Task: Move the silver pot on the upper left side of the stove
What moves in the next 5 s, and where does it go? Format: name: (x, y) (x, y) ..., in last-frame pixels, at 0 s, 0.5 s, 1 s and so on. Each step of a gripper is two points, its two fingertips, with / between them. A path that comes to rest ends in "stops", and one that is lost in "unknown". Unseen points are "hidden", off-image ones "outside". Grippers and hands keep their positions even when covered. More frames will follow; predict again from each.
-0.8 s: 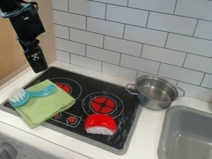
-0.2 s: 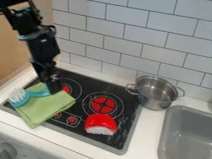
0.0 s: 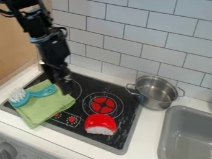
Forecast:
silver pot: (156, 93) (156, 93) (156, 93) (156, 93) (156, 93) (156, 93) (156, 93) (156, 93) (156, 95) (151, 94) (126, 83)
black robot gripper: (55, 84)/(68, 94) (84, 81)/(103, 88) (109, 82)/(133, 88) (127, 90)/(154, 96) (135, 83)/(161, 89) (134, 78)/(158, 85) (127, 81)/(149, 89) (126, 87)/(142, 94) (131, 88)/(141, 93) (130, 88)/(134, 91) (106, 79)/(110, 82)

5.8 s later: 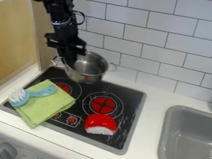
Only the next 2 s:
silver pot: (86, 67) (74, 67) (67, 69) (66, 72) (65, 73)
black robot gripper: (66, 65)/(71, 67) (55, 65)/(59, 67) (47, 66)/(52, 69) (44, 69)/(52, 71) (38, 69)/(58, 73)

